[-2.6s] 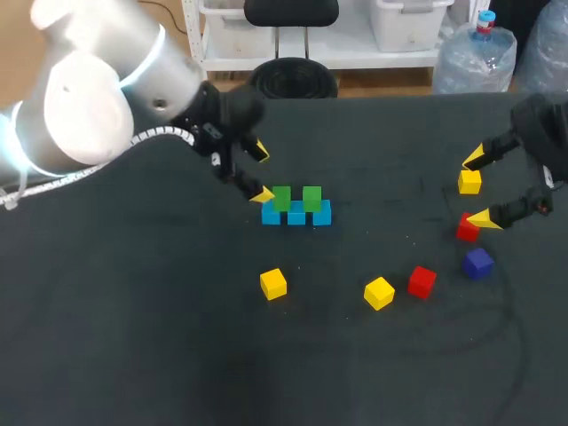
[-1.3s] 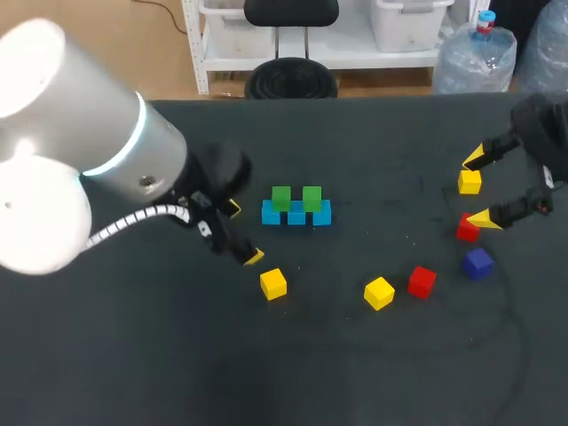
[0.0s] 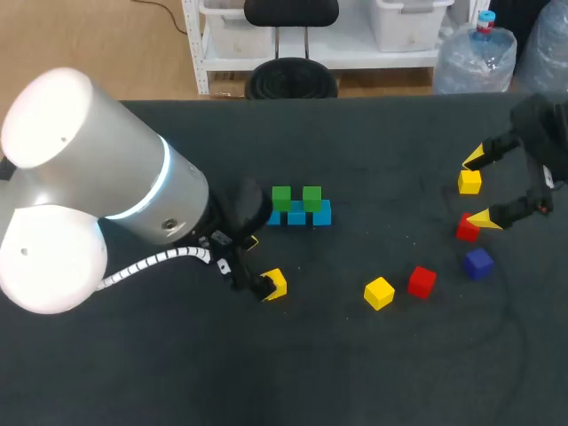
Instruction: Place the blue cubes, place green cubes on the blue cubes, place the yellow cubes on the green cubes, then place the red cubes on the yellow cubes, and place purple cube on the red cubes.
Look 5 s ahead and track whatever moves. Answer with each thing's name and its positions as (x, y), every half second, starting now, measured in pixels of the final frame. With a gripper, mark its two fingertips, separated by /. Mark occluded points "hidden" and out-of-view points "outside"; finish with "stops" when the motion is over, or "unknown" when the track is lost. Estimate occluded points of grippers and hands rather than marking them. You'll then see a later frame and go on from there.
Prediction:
robot's left gripper: (253, 245)/(273, 289) (261, 249)/(283, 292) (253, 246)/(278, 286) (226, 250)/(239, 299) (189, 253)/(201, 299) (190, 241)/(202, 289) stops
robot's right gripper: (472, 220)/(468, 169) (472, 220)/(468, 169) (467, 214)/(467, 164) (456, 215)/(456, 165) (456, 214)/(456, 165) (456, 214)/(456, 165) (455, 205)/(451, 152) (472, 230)/(444, 178) (457, 272)/(420, 222) (432, 303)/(391, 257) (416, 304)/(374, 262)

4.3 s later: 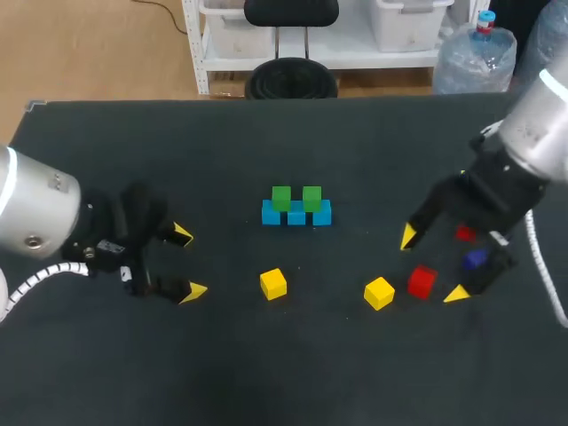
yellow cube: (379, 293) (379, 293) (379, 293) (378, 291) (372, 254) (367, 199) (348, 187) (326, 186) (310, 185) (302, 185) (297, 185)
robot's right gripper: (446, 297)/(406, 249) (419, 303)/(377, 260) (407, 306)/(367, 265) (386, 295)/(369, 277) (384, 271)/(374, 256) (376, 203)/(374, 187) (352, 191)/(353, 174) (333, 190)/(334, 175) (309, 191)/(310, 175) (305, 189)/(305, 174) (302, 193)/(302, 179)

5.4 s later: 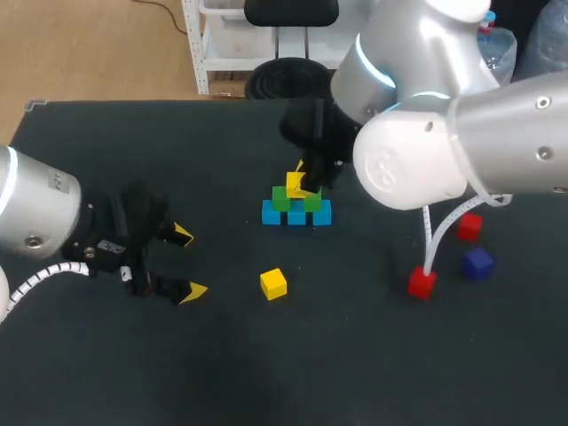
robot's right gripper: (301, 191)/(301, 177) (301, 192)/(302, 177) (301, 191)/(302, 177) (300, 192)/(301, 177) (300, 192)/(301, 177) (300, 198)/(302, 170) (308, 188)/(314, 146) (361, 176)/(368, 134) (421, 161)/(428, 118) (466, 158)/(477, 116) (497, 170)/(500, 128)

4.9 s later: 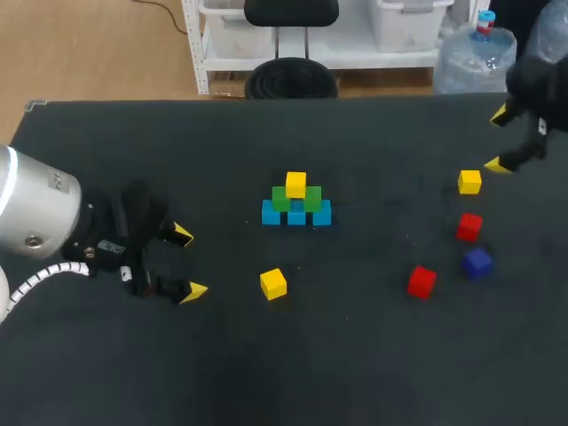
yellow cube: (470, 182) (470, 182) (470, 182) (470, 182) (468, 180) (461, 174) (436, 155) (405, 158) (377, 165) (349, 172) (331, 176)
robot's right gripper: (492, 166)/(497, 125) (497, 188)/(493, 147) (485, 191)/(481, 152) (483, 198)/(480, 163) (479, 191)/(478, 175) (473, 181)/(473, 167) (445, 160)/(445, 147) (411, 164)/(412, 150) (374, 172)/(374, 158) (351, 180)/(352, 166) (336, 187)/(337, 174)

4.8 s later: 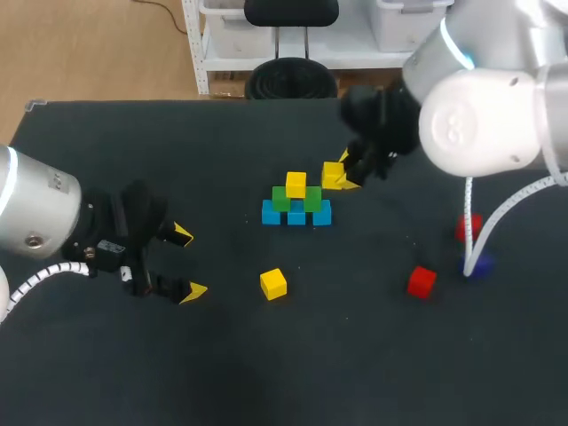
yellow cube: (333, 176) (328, 177) (324, 179) (320, 180) (319, 182) (318, 184) stops
robot's right gripper: (342, 184)/(342, 171) (332, 191)/(332, 177) (329, 192)/(329, 178) (329, 188)/(329, 174) (329, 190)/(329, 177) (327, 192)/(327, 178) (325, 192)/(326, 178) (325, 193)/(326, 179) (325, 195)/(326, 177) (330, 195)/(334, 159) (359, 183)/(369, 144)

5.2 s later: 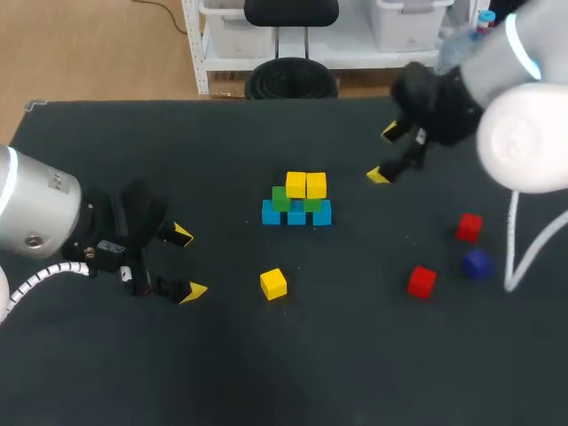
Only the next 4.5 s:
robot's left gripper: (189, 241)/(201, 289) (189, 241)/(201, 289) (189, 241)/(201, 289) (189, 241)/(201, 289) (179, 249)/(198, 298) (208, 258)/(230, 306) (243, 257)/(268, 302) (260, 264)/(285, 308) (261, 271)/(277, 300) (267, 278)/(275, 292)
robot's right gripper: (373, 177)/(386, 140) (408, 174)/(424, 139) (442, 175)/(455, 134) (450, 176)/(463, 134) stops

